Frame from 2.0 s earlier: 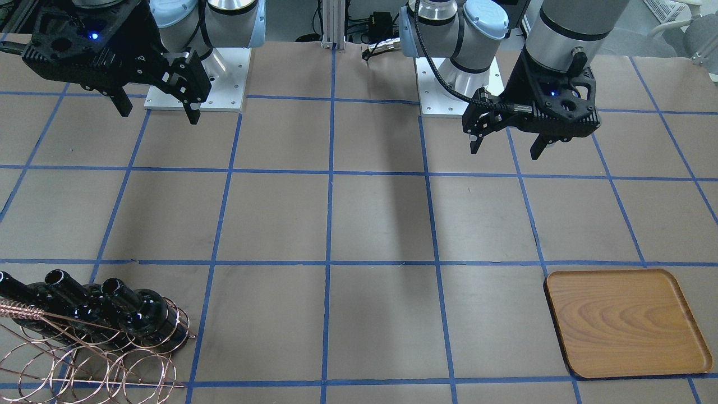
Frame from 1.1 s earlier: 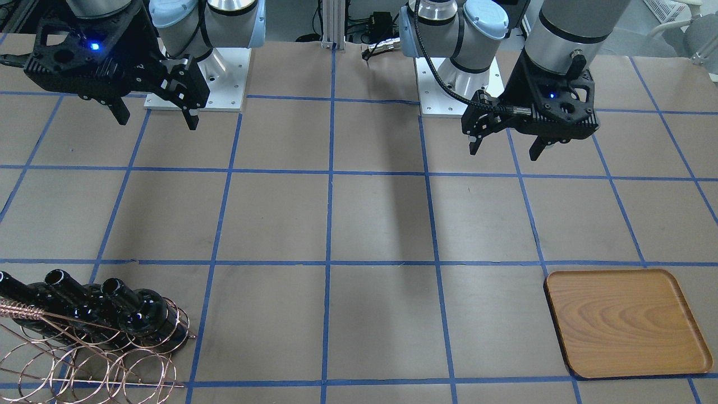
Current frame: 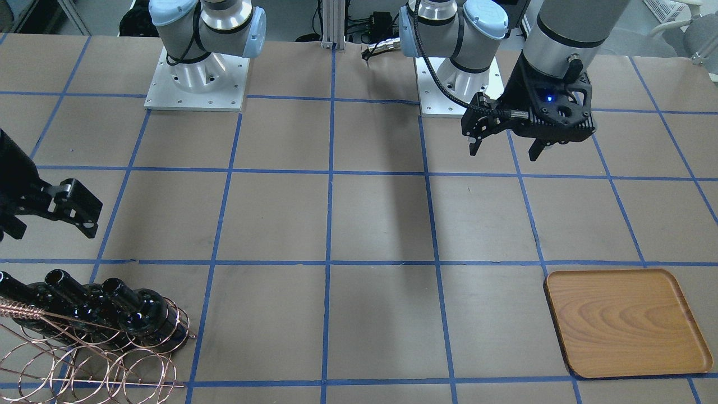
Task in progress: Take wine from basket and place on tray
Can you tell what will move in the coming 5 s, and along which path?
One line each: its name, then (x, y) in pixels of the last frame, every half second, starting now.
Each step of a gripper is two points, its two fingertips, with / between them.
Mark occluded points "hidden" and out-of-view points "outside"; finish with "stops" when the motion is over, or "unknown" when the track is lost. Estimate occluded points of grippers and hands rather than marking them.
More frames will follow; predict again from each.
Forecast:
dark wine bottle: (94, 306) (94, 306) (94, 306) (94, 306) (94, 306) (94, 306) (89, 302) (83, 294) (118, 225) (171, 175) (258, 162)
robot's left gripper: (528, 158)/(473, 153) (527, 159)/(473, 155) (527, 160)/(472, 155) (526, 160)/(472, 155) (526, 160)/(472, 156) (526, 161)/(472, 156) (527, 160)/(472, 156) (532, 157)/(476, 152) (536, 153)/(480, 148) (540, 152)/(483, 148) (555, 154)/(499, 151)
robot's right gripper: (89, 241)/(22, 241) (96, 269)/(37, 271) (88, 274)/(49, 276) (74, 279)/(47, 279) (75, 284)/(47, 284) (76, 293)/(48, 293) (73, 294)/(52, 294) (55, 264)/(32, 264) (55, 171)/(30, 170) (164, 127)/(144, 126) (256, 128)/(238, 126)

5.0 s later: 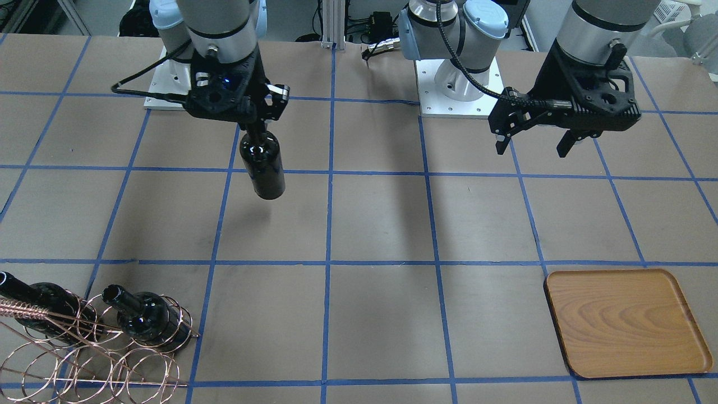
dark wine bottle: (263, 162) (314, 171) (365, 179) (404, 182) (421, 180) (426, 185) stops
robot's left gripper: (556, 154)/(500, 152) (581, 157)/(526, 158) (583, 158)/(528, 159) (583, 158)/(529, 159) (597, 158)/(543, 160) (618, 159)/(563, 160) (623, 159)/(567, 160) (624, 159)/(568, 160) (617, 158)/(562, 158) (574, 160)/(519, 157) (497, 152)/(445, 147)
robot's right gripper: (260, 129)/(242, 127) (325, 143)/(308, 141) (374, 146)/(358, 144) (423, 150)/(407, 149) (436, 144)/(420, 143) (440, 151)/(425, 150) (440, 158)/(424, 157) (452, 149)/(414, 146) (423, 131)/(372, 129) (318, 114)/(260, 111) (249, 100)/(189, 97)

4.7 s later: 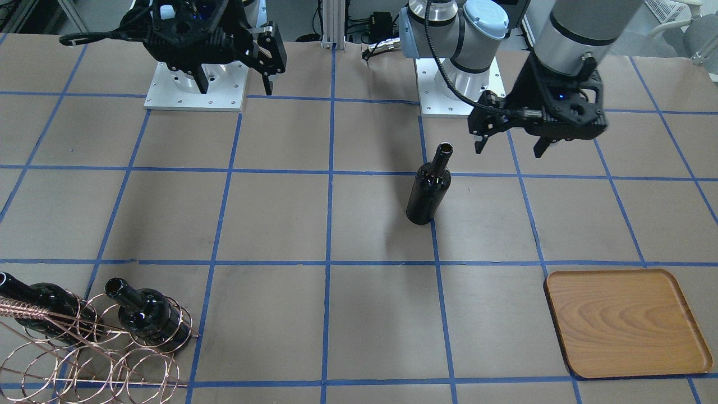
dark wine bottle: (430, 190) (430, 190) (430, 190) (430, 190) (430, 192) (442, 201) (491, 227) (586, 260) (647, 282) (661, 293) (659, 303)
robot's left gripper: (533, 155)/(479, 151) (480, 153)/(430, 147) (466, 154)/(422, 147) (459, 157)/(423, 152) (448, 160)/(431, 158) (457, 163)/(440, 162) (518, 186)/(499, 183) (637, 221)/(616, 217) (705, 249)/(684, 246) (713, 264)/(694, 261) (707, 271)/(688, 268)
robot's right gripper: (270, 97)/(210, 95) (234, 108)/(172, 102) (229, 112)/(165, 106) stops

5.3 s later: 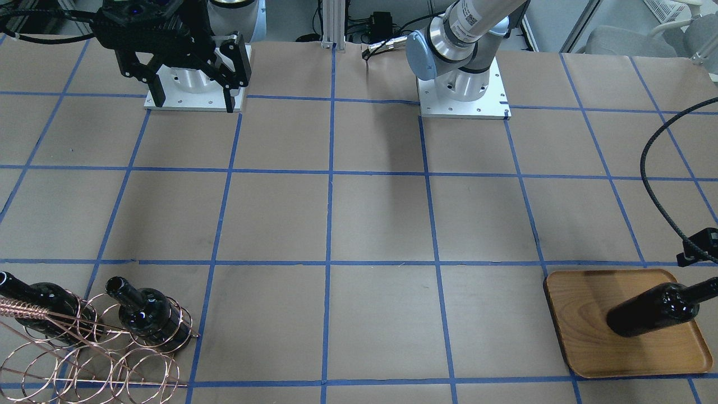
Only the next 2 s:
robot's left gripper: outside/(683, 262) outside/(670, 221) (652, 174)/(589, 171) (566, 143)/(505, 139) (525, 133)/(468, 127)

